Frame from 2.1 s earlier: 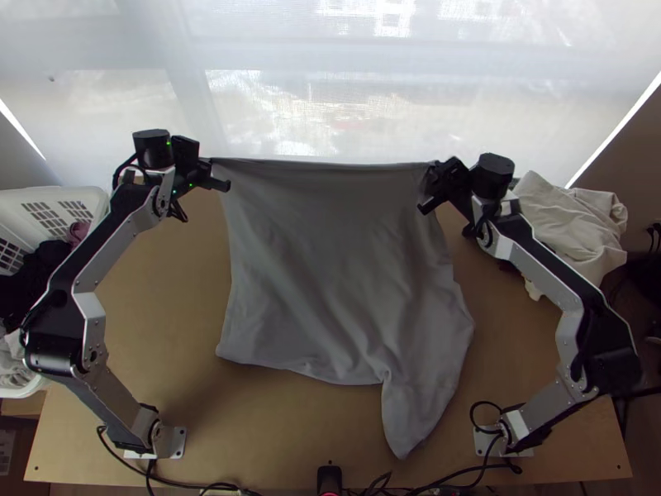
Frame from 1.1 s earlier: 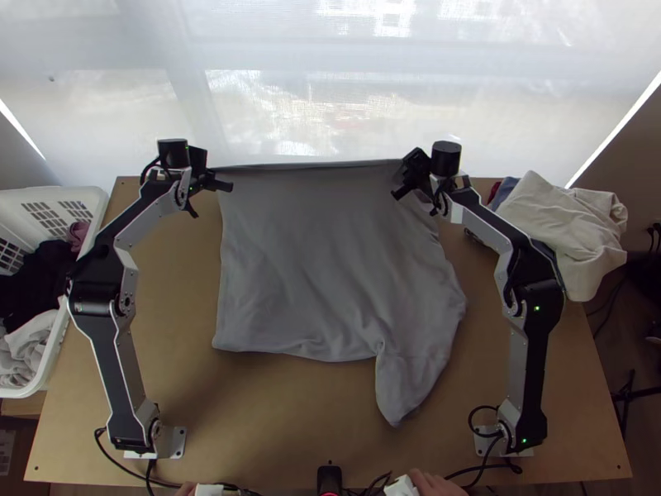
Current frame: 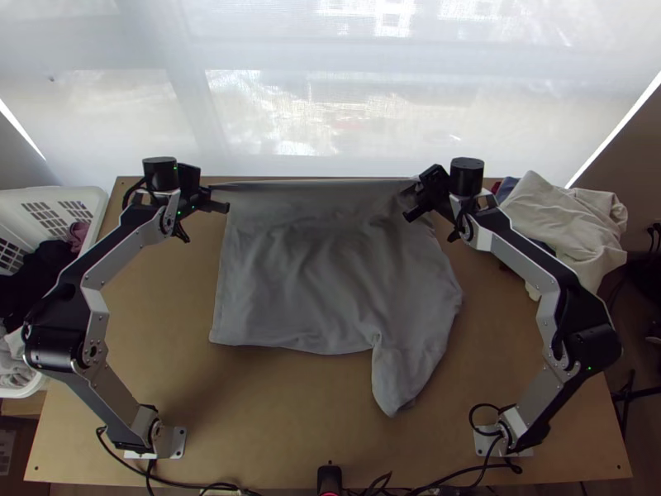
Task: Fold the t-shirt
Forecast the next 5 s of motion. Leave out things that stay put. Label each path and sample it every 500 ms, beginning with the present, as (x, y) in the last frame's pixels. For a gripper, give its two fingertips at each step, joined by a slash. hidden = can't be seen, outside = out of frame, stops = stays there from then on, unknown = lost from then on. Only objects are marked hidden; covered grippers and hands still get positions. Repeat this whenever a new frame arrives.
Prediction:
grey t-shirt: (337, 277) (339, 283) (342, 290) stops
robot's left gripper: (208, 188)/(208, 188) (207, 216)/(207, 216) (219, 237)/(219, 237) (229, 253)/(229, 253) (228, 265)/(229, 265) (209, 287)/(231, 298) (199, 327)/(221, 340) (211, 334)/(228, 342) (225, 340)/(225, 340) (223, 332)/(223, 332) (221, 331)/(221, 331)
robot's right gripper: (419, 178)/(419, 178) (419, 215)/(420, 214) (424, 235)/(424, 234) (424, 249)/(424, 249) (419, 260)/(423, 257) (422, 253)/(452, 230) (436, 257)/(471, 232) (439, 272)/(473, 244) (434, 303)/(463, 270) (424, 383)/(434, 340) (414, 417)/(410, 373)

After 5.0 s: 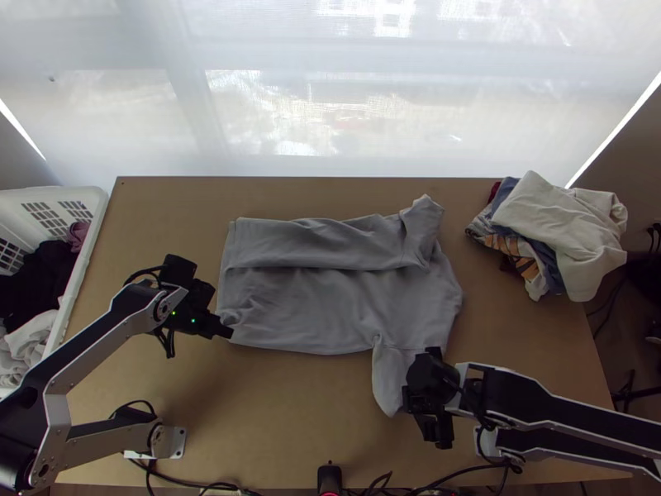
grey t-shirt: (344, 292) (344, 292) (343, 290) (341, 285) (342, 277) (345, 266) (346, 256) (344, 248) stops
robot's left gripper: (221, 331)/(221, 331) (217, 331)/(217, 331) (216, 330)/(216, 330) (213, 325)/(213, 325) (208, 304)/(208, 304) (205, 272)/(205, 272) (209, 237)/(209, 237) (211, 214)/(211, 214) (221, 208)/(221, 208) (215, 213)/(241, 220) (217, 231)/(245, 238)
robot's right gripper: (414, 417)/(410, 373) (403, 411)/(400, 384) (397, 375)/(397, 375) (403, 330)/(403, 330) (421, 285)/(421, 285) (434, 246)/(434, 246) (437, 208)/(437, 208) (436, 180)/(436, 180) (435, 184)/(435, 184) (426, 197)/(446, 173) (408, 196)/(434, 169)

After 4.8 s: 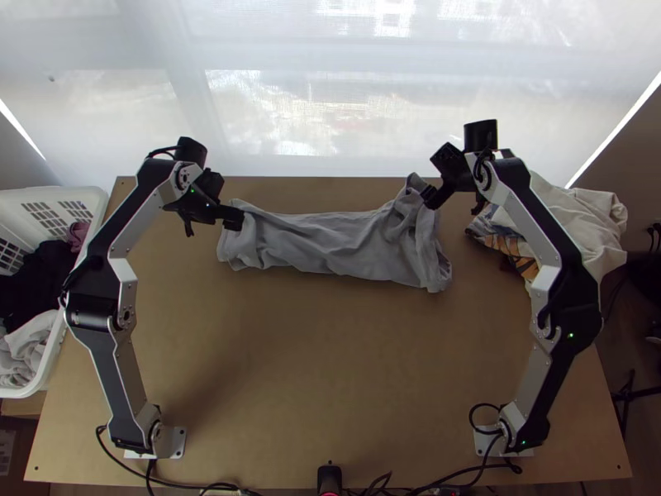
grey t-shirt: (342, 243) (342, 243) (342, 243) (342, 243) (343, 242) (347, 238) (351, 235) (359, 234) (373, 236) (388, 237) (393, 239)
robot's left gripper: (214, 223)/(242, 230) (219, 233)/(247, 241) (219, 235)/(247, 243) (220, 241)/(247, 249) (231, 247)/(245, 251) (240, 246)/(241, 246) (252, 216)/(253, 216) (282, 191)/(283, 192) (330, 184)/(331, 184) (389, 204)/(390, 205) (394, 224)/(410, 236)
robot's right gripper: (421, 189)/(446, 163) (395, 221)/(419, 192) (390, 237)/(412, 208) (388, 239)/(409, 210) (385, 250)/(405, 223) (385, 265)/(404, 240) (385, 272)/(404, 247) (387, 265)/(407, 241) (408, 217)/(438, 191) (449, 214)/(485, 189) (457, 226)/(494, 200)

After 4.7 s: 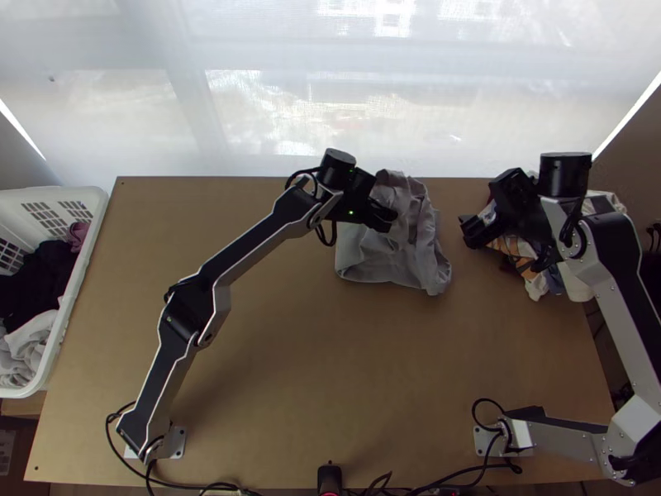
grey t-shirt: (393, 238) (393, 239) (392, 240) (391, 242) (391, 242) (391, 243) (391, 243) (391, 242) (391, 240) (395, 233) (400, 224)
robot's left gripper: (397, 216)/(398, 217) (374, 215)/(396, 228) (344, 236)/(365, 249) (335, 261)/(356, 274) (322, 271)/(343, 286) (318, 249)/(341, 264) (265, 225)/(290, 235) (236, 230)/(263, 239) (229, 232)/(256, 241) (224, 234)/(252, 243) (223, 236)/(251, 245)
robot's right gripper: (455, 216)/(493, 190) (456, 235)/(492, 210) (421, 236)/(450, 209) (392, 251)/(415, 227) (409, 270)/(432, 249) (405, 243)/(429, 218) (374, 278)/(387, 242) (371, 295)/(379, 260) (376, 281)/(383, 249) (371, 258)/(378, 232) (379, 240)/(382, 236)

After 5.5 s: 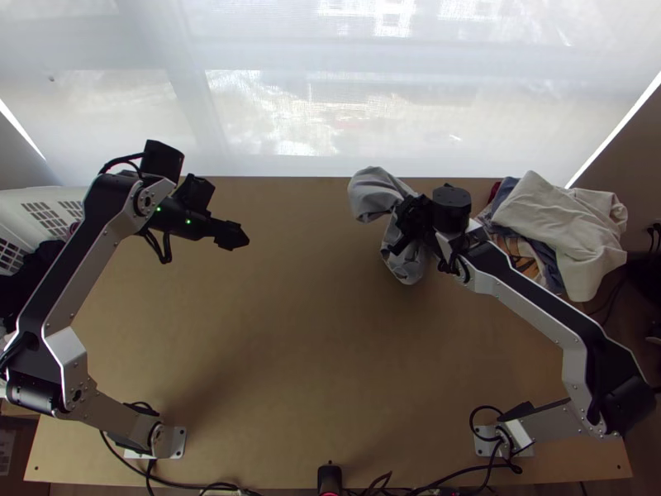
grey t-shirt: (398, 218) (449, 192) (576, 169) (631, 179) (593, 189) (573, 198) (569, 206) (567, 209) (566, 208) (562, 214) (561, 219)
robot's left gripper: (221, 235)/(249, 244) (212, 240)/(241, 250) (207, 249)/(237, 258) (201, 256)/(230, 265) (175, 265)/(206, 272) (171, 266)/(202, 272) (175, 268)/(205, 274) (176, 271)/(206, 277) (175, 278)/(206, 283) (163, 294)/(195, 298) (158, 302)/(191, 306)
robot's right gripper: (395, 200)/(399, 196) (456, 157)/(462, 153) (620, 112)/(628, 111) outside (588, 168)/(594, 167) (532, 197)/(538, 196) (523, 219)/(539, 215) (522, 211)/(564, 202) (535, 170)/(581, 162) (522, 198)/(558, 195) (519, 220)/(553, 219)

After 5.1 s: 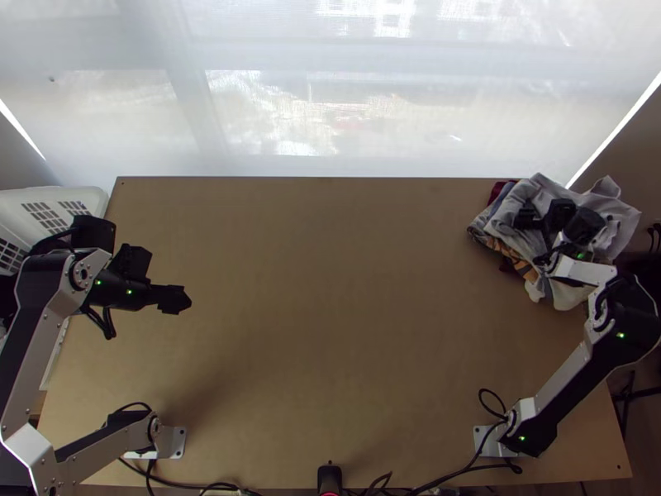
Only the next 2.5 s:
robot's left gripper: (159, 302)/(192, 306) (159, 289)/(193, 295) (147, 265)/(184, 269) (148, 283)/(187, 291) (144, 298)/(184, 304) (152, 304)/(189, 309)
robot's right gripper: (520, 220)/(554, 220) (527, 172)/(567, 171) (483, 188)/(530, 178) (469, 270)/(517, 254) (448, 310)/(489, 291) (436, 326)/(472, 307)

